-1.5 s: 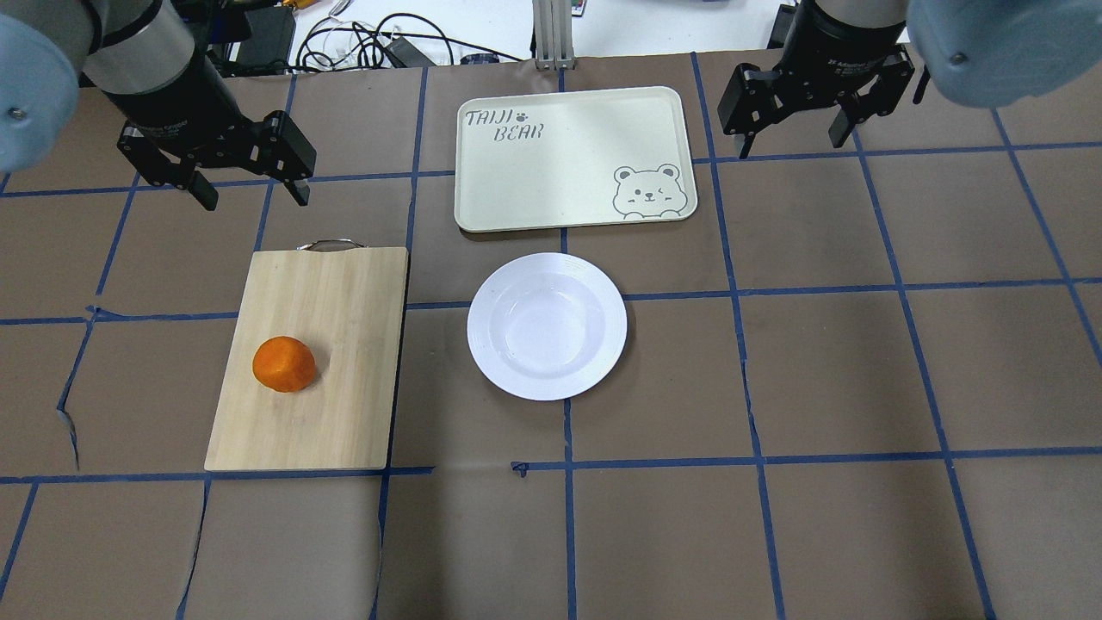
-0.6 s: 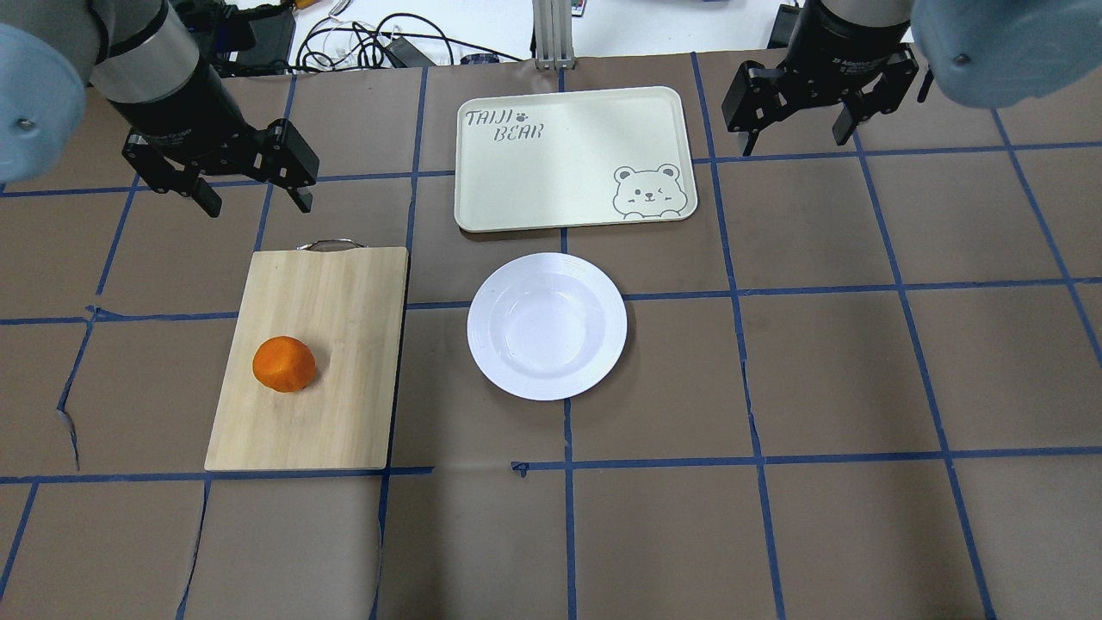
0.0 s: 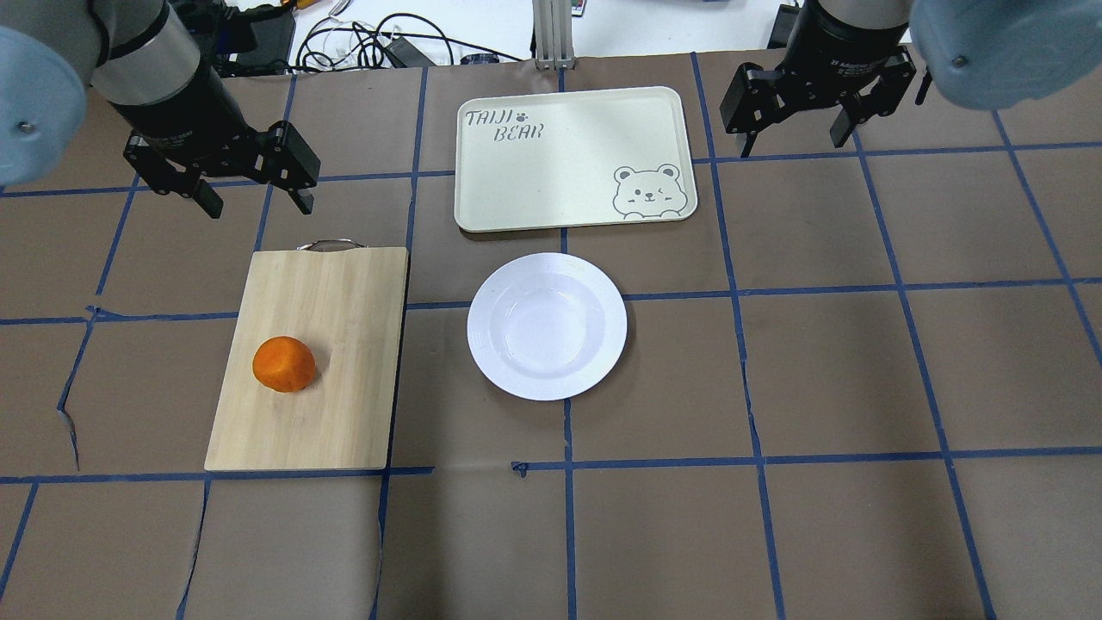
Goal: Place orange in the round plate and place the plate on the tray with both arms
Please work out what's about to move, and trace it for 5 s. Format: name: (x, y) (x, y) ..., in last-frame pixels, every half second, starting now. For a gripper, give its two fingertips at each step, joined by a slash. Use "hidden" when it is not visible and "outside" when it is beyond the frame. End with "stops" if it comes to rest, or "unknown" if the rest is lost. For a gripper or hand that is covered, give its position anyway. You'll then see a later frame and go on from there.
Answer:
orange: (284, 363) (284, 363) (284, 363) (284, 363) (284, 363) (284, 363) (284, 363) (284, 363) (287, 363) (285, 347) (331, 300)
robot's left gripper: (223, 212)/(306, 207) (220, 211)/(304, 206) (221, 203)/(304, 199) (206, 207)/(289, 204) (194, 260)/(273, 253) (214, 293)/(286, 280) (236, 334)/(303, 313) (246, 357)/(310, 335) (260, 371)/(319, 349) (267, 366)/(313, 348) (285, 297)/(327, 272)

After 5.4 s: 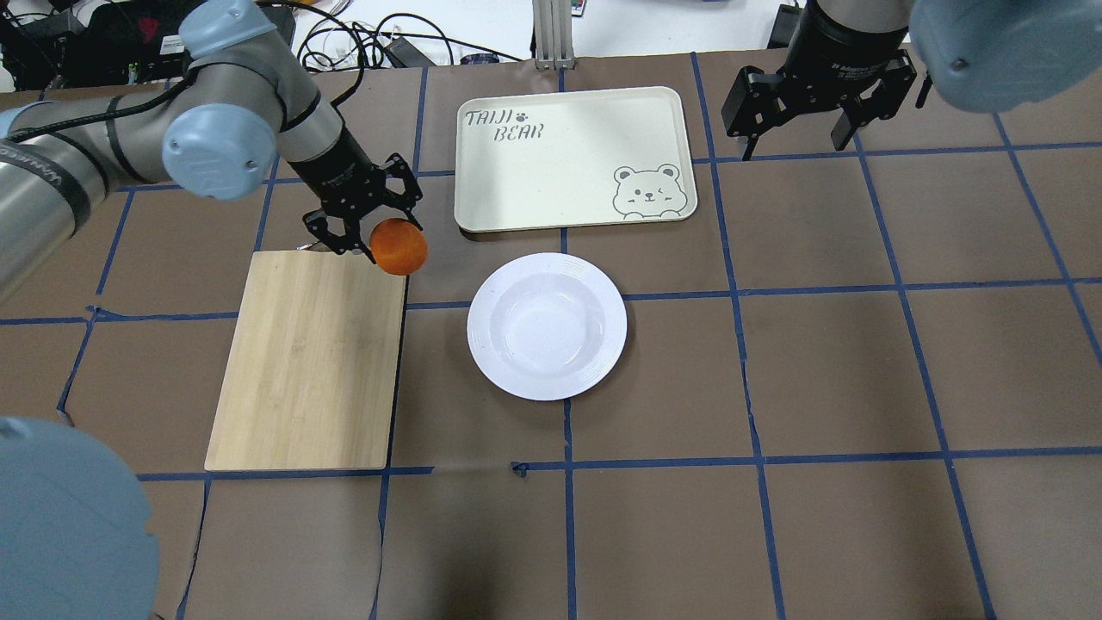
orange: (398, 246) (456, 273) (514, 301) (526, 309) (525, 312) (524, 314) (524, 314) (525, 313) (525, 312) (524, 304) (514, 257)
white round plate: (548, 325) (548, 325) (548, 325) (548, 325) (548, 325) (548, 325) (548, 325) (548, 324) (548, 324) (546, 314) (538, 268)
robot's left gripper: (377, 259)/(416, 231) (475, 289)/(515, 263) (503, 308)/(547, 280) (446, 265)/(503, 235) (275, 193)/(344, 173) (223, 176)/(297, 156) (241, 174)/(316, 169) (225, 184)/(303, 185) (229, 207)/(309, 207) stops
robot's right gripper: (747, 152)/(832, 144) (746, 154)/(831, 146) (746, 159)/(830, 151) (730, 164)/(812, 159) (663, 225)/(730, 233) (607, 291)/(665, 306) (579, 312)/(634, 328) (579, 318)/(627, 334) (590, 325)/(612, 332) (590, 317)/(598, 320) (581, 275)/(584, 276)

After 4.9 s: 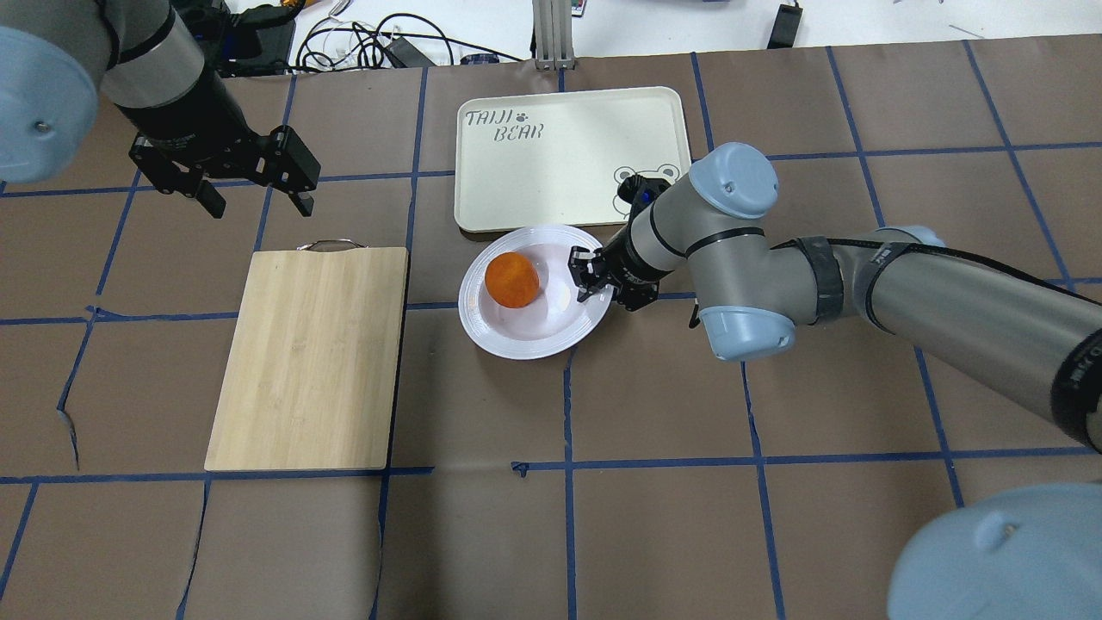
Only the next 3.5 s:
orange: (511, 279) (519, 204) (527, 153) (531, 155) stops
white round plate: (535, 291) (544, 214) (550, 162) stops
robot's right gripper: (582, 294)/(585, 295) (581, 213)/(584, 214) (592, 166)/(594, 167) (594, 169)/(598, 172) (610, 129)/(647, 145) (666, 100)/(727, 102) (725, 86)/(806, 77) (755, 141)/(842, 125)

